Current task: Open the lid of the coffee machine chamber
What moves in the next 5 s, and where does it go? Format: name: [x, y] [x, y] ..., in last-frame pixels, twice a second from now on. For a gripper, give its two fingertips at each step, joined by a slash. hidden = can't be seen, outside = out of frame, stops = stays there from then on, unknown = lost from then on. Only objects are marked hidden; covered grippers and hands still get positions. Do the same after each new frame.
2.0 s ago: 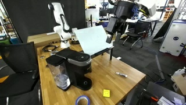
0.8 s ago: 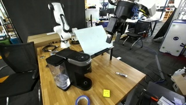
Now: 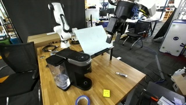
gripper: [116, 41]/[108, 42] [125, 44]/[117, 44] [127, 43]/[118, 41] [123, 50]/[116, 48] [116, 53]/[109, 51] [105, 54]/[99, 52] [103, 55]/[97, 52] [103, 55]/[97, 52] [103, 56]/[97, 53] [106, 60]/[100, 56] [103, 59]/[99, 54]

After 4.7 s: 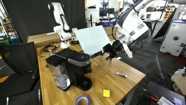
gripper: [106, 60]/[101, 56] [102, 60]/[98, 56] [98, 65]/[94, 61] [93, 62]/[89, 58] [92, 61]/[89, 57] [92, 61]/[89, 57] [92, 60]/[88, 56] [91, 60]/[88, 56] [91, 56]/[88, 52] [95, 59]/[91, 54] [95, 63]/[91, 57]

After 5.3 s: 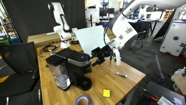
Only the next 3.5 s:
black coffee machine lid with silver handle: [79, 58] [79, 58] [79, 57] [79, 56] [75, 51] [74, 50] stops
gripper: [93, 66]/[88, 61] [92, 64]/[88, 58] [92, 62]/[88, 57] [91, 60]/[87, 55] [89, 54]/[86, 49] [88, 54]/[85, 48] [93, 57]/[89, 53] [98, 57]/[94, 55]

